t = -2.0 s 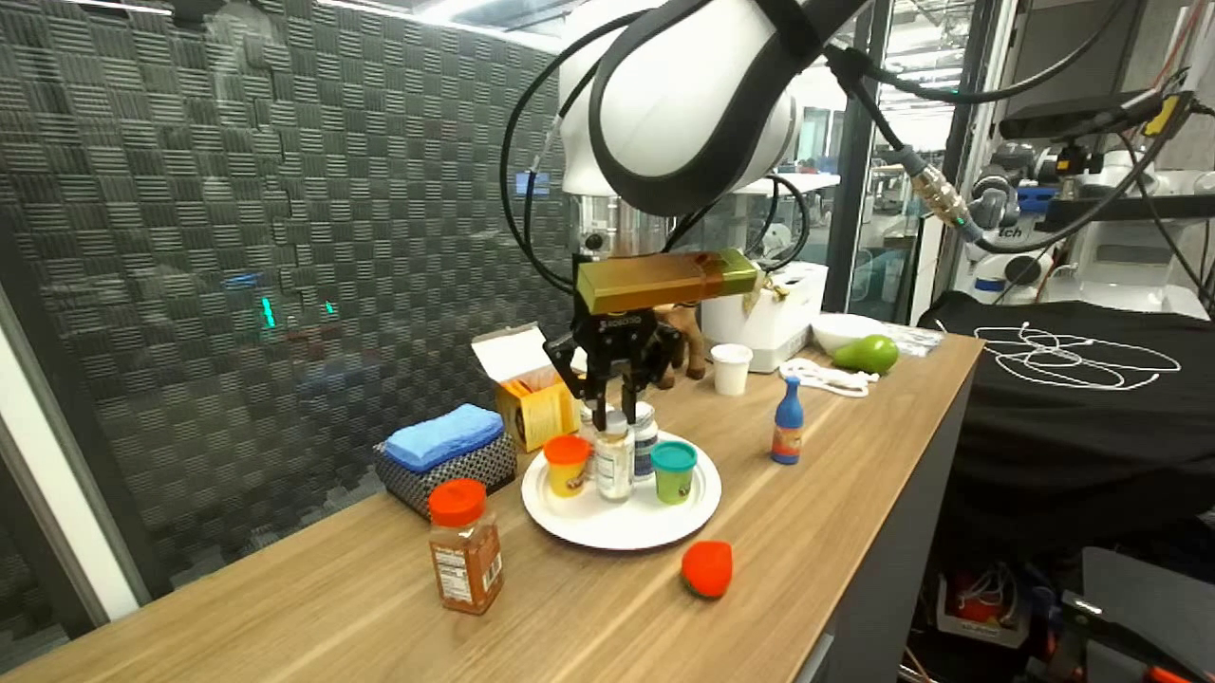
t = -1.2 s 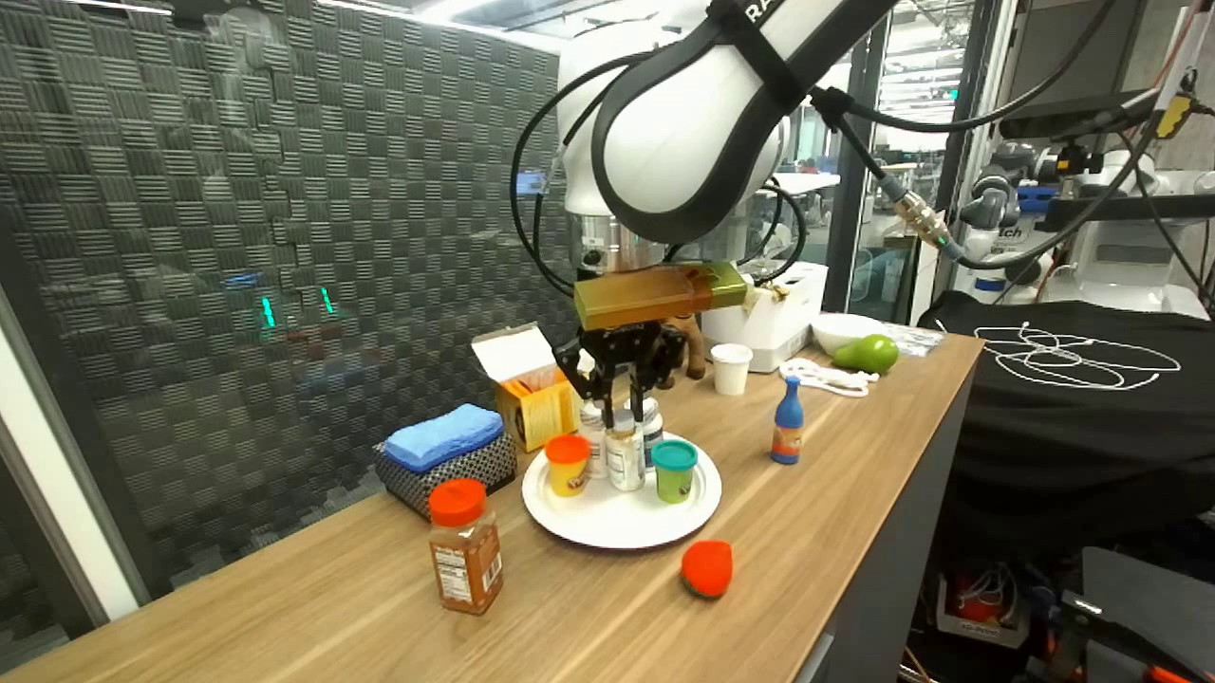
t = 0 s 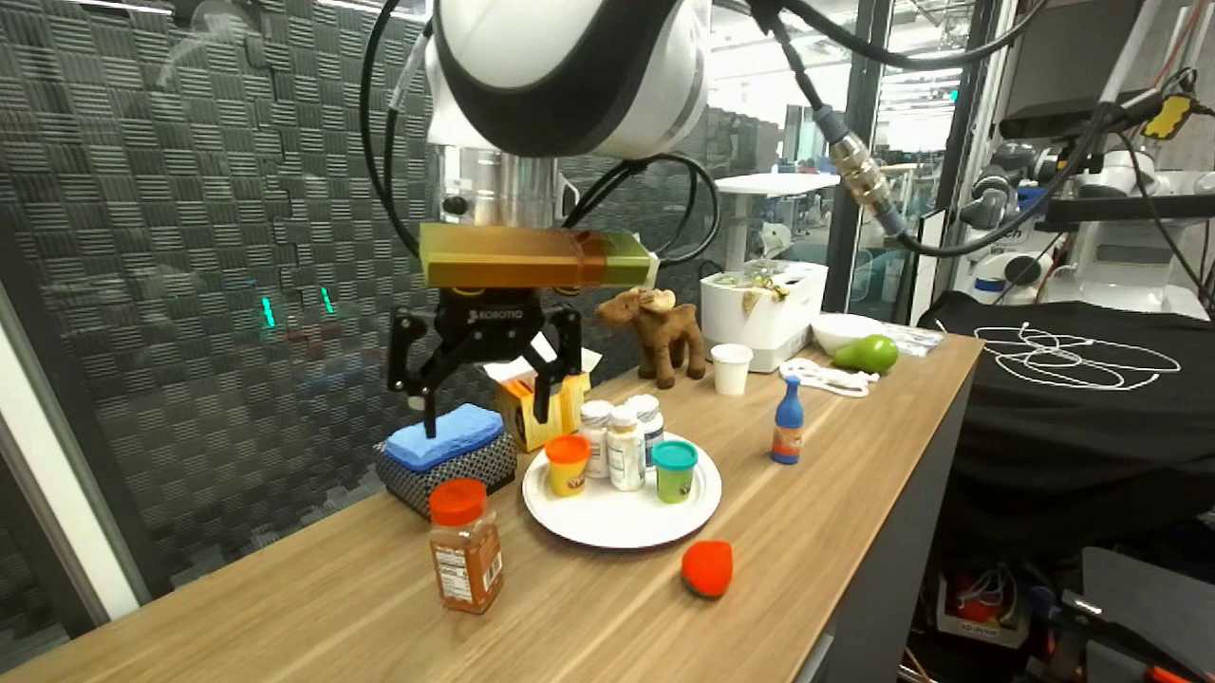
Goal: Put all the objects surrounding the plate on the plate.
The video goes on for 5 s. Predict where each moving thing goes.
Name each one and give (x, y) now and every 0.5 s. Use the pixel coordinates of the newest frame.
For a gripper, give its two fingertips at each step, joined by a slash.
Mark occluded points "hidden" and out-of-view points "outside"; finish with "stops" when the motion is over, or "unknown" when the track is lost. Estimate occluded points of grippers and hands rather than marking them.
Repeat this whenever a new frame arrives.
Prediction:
spice jar with red lid: (465, 546) (465, 546) (465, 546) (465, 546) (465, 546) (465, 546) (464, 521) (482, 481) (518, 445) (550, 432) (568, 446)
gripper: (539, 416)/(438, 429) (508, 480)/(405, 504) (503, 468)/(403, 498) (512, 471)/(409, 508) (513, 476)/(412, 513) (491, 499)/(436, 519) (489, 476)/(434, 494) (493, 432)/(439, 445) (543, 407)/(497, 416) (576, 394)/(531, 403) (590, 406)/(545, 417)

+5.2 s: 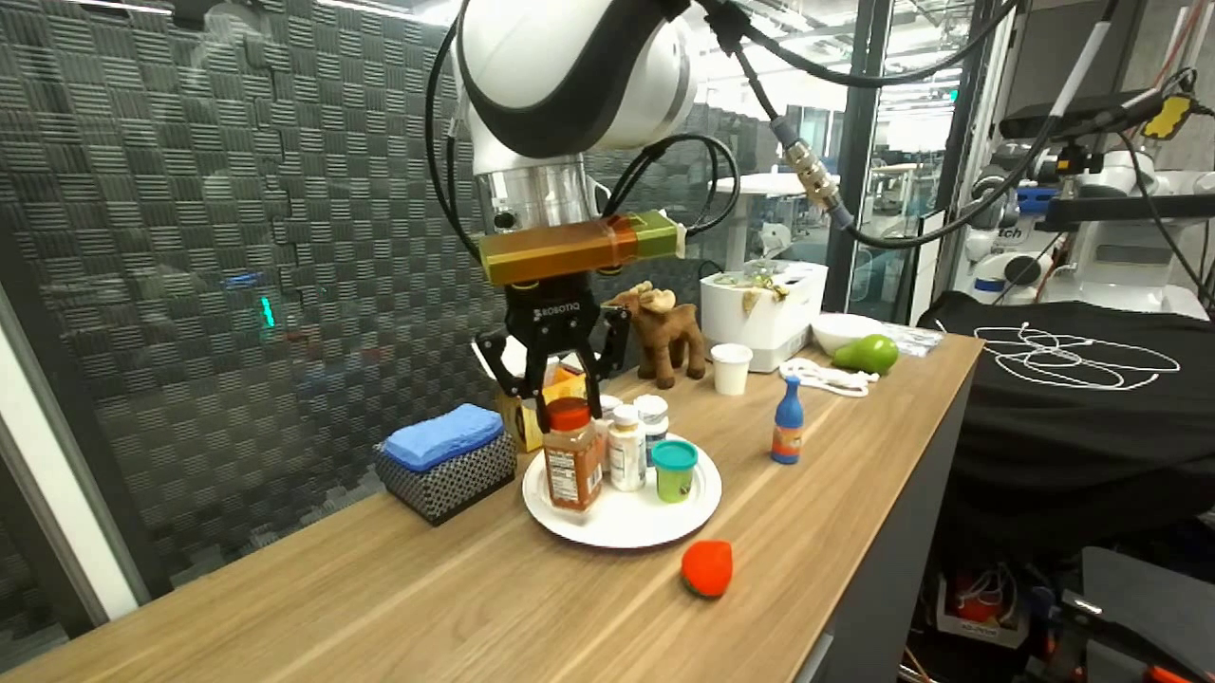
gripper: (594, 415)/(550, 428) (610, 431)/(569, 446) (607, 426)/(567, 440) (596, 426)/(555, 438) (608, 418)/(541, 439) (663, 368)/(588, 386) (759, 350)/(690, 363) (803, 360)/(731, 369) (822, 367)/(748, 372) (821, 377)/(749, 378) (814, 387)/(755, 386)

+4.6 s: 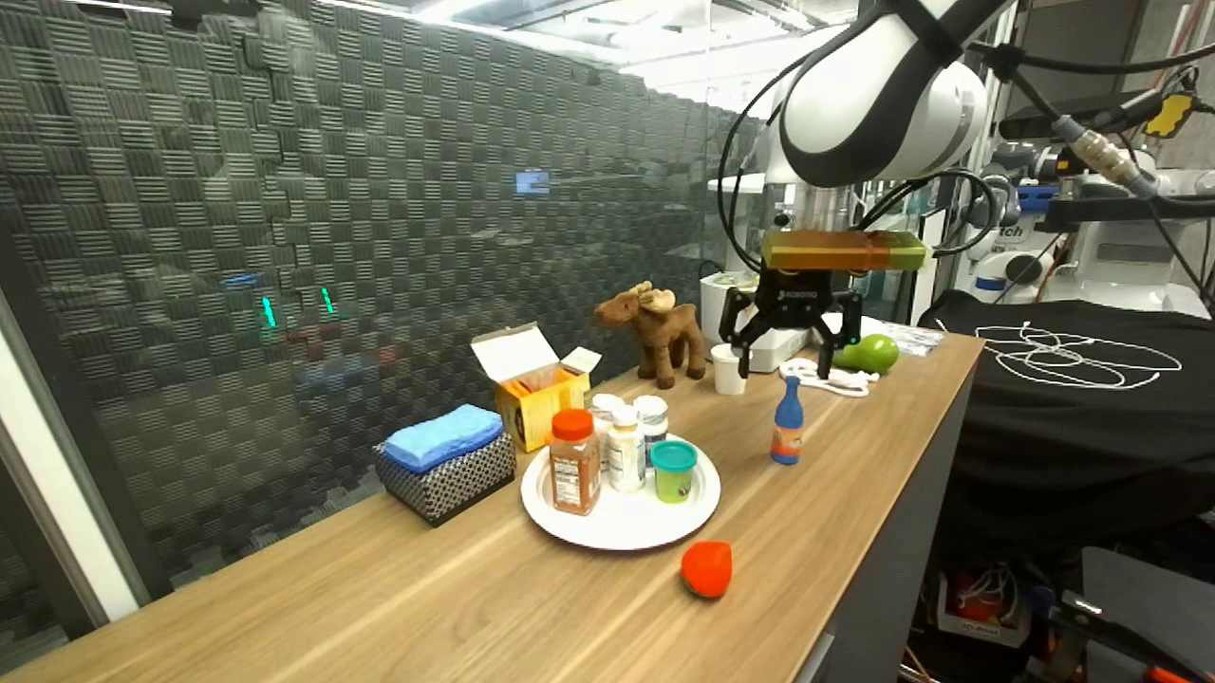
blue toy bottle: (786, 423) (786, 423) (782, 423) (749, 399) (692, 383) (659, 418) (636, 447) (615, 472) (603, 478) stops
gripper: (821, 379)/(748, 379) (810, 389)/(759, 388) (793, 395)/(778, 395) (768, 378)/(752, 377) (701, 346)/(683, 347) (664, 376)/(646, 379) (640, 439)/(623, 444) (616, 444)/(600, 449) (607, 444)/(591, 449) (617, 446)/(587, 456) (633, 421)/(564, 442)

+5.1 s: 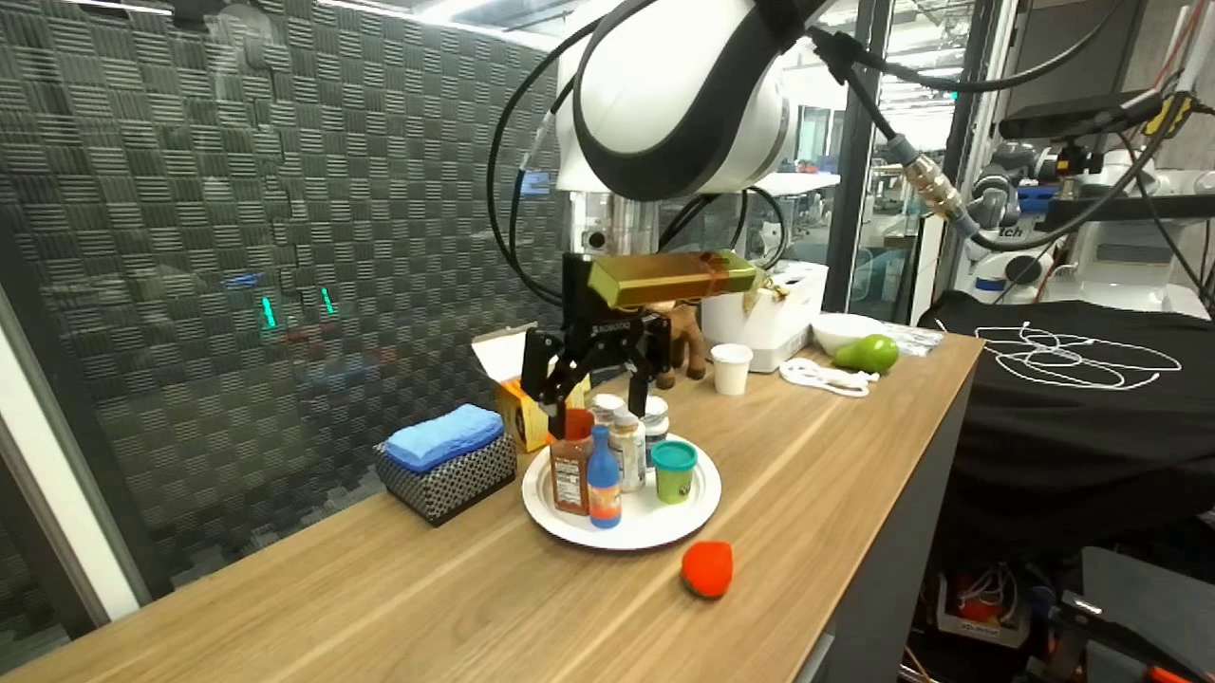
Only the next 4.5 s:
red plush strawberry: (706, 567) (706, 567) (706, 567) (706, 567) (707, 567) (704, 548) (688, 519) (665, 502) stops
gripper: (634, 415)/(562, 436) (677, 407)/(599, 428) (748, 476)/(667, 505) (760, 532)/(675, 558) (762, 562)/(679, 590) (737, 566)/(692, 581) (708, 521)/(664, 531) (686, 511)/(645, 522) (677, 500)/(617, 516) (688, 476)/(613, 496)

